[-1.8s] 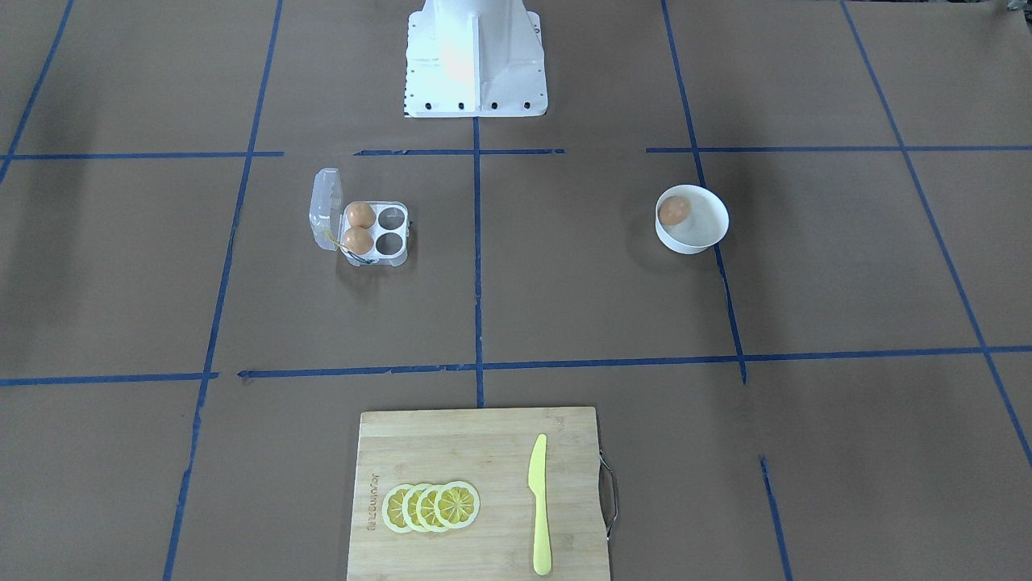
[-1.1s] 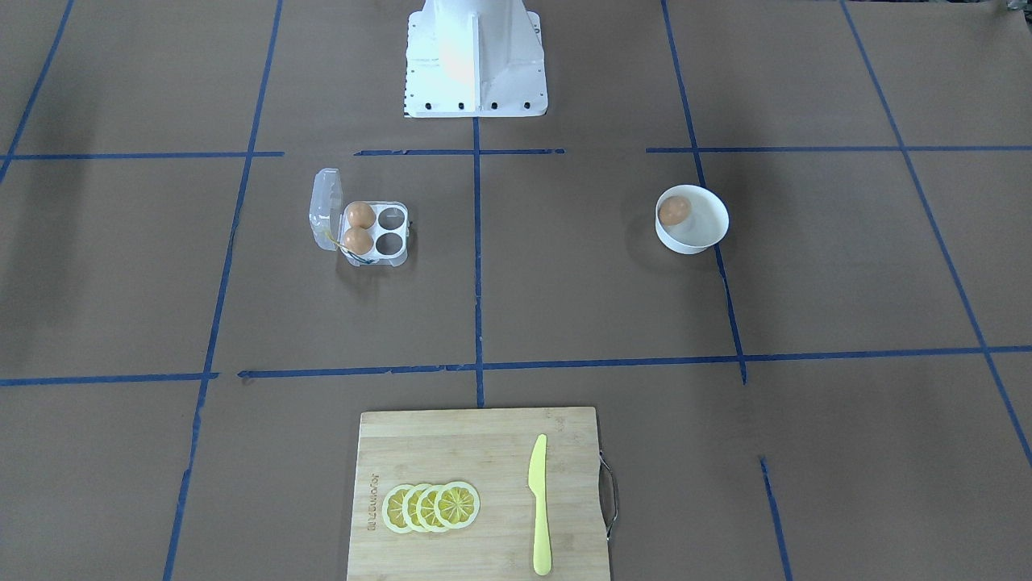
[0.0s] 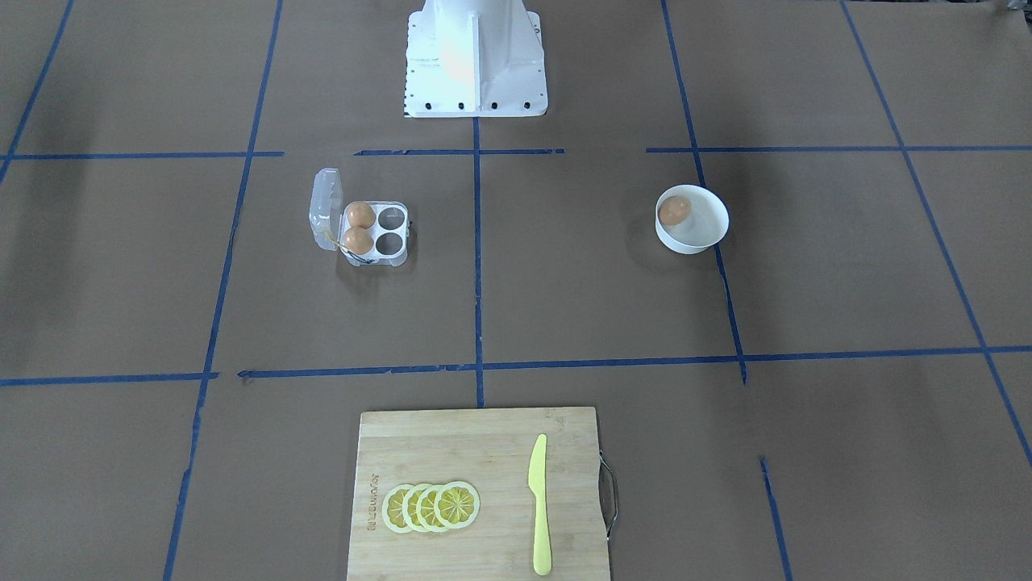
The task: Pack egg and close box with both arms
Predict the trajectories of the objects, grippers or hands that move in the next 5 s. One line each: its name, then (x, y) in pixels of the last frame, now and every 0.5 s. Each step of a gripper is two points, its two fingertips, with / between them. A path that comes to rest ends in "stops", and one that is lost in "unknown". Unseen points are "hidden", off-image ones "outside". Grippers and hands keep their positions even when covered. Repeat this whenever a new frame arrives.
robot's left gripper: outside outside outside/(1001, 195) (901, 228)/(850, 198) (768, 208)/(728, 170) (705, 200)/(674, 163) (700, 222)/(674, 189) (695, 230)/(671, 199) stops

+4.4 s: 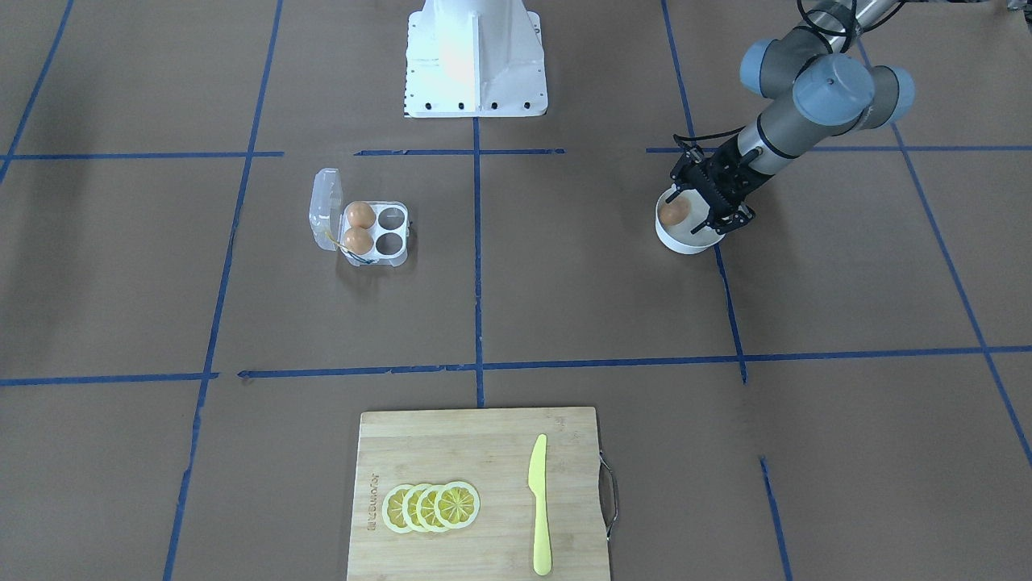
brown egg: (674, 210) (674, 210) (674, 210) (674, 210) (675, 209) (676, 208) (660, 206) (580, 206) (500, 205) (426, 208) (391, 218)
robot's left gripper: (693, 231)/(671, 203) (695, 230)/(672, 202) (695, 229)/(671, 201) (692, 227)/(669, 200) (690, 227)/(668, 201) (687, 226)/(669, 204) (688, 215)/(671, 195) (665, 210)/(640, 193) (552, 206)/(525, 195) (433, 210)/(406, 205) (402, 221)/(375, 218)

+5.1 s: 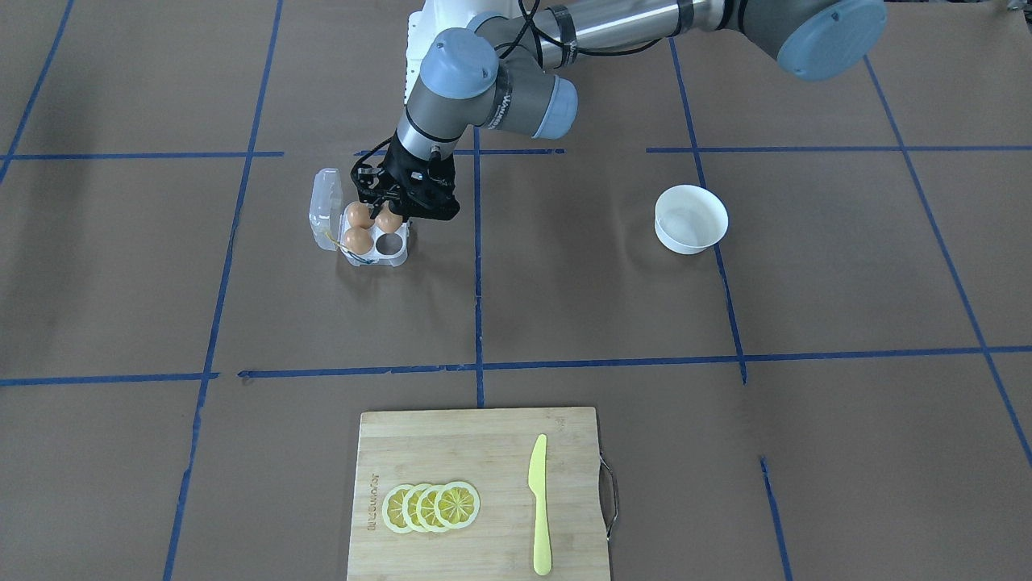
robot's left gripper: (401, 220)/(374, 217) (402, 219)/(370, 214) (420, 221)/(364, 214) (518, 237)/(461, 224) (666, 267)/(604, 248) (837, 275)/(769, 256) (975, 258)/(899, 237) outside/(1016, 210) outside/(1025, 193) outside outside
robot's right gripper: outside outside outside (54, 209)/outside (276, 223)/(225, 234) (412, 200)/(360, 211) (397, 171)/(341, 183) (237, 193)/(177, 201) (9, 218)/outside outside outside

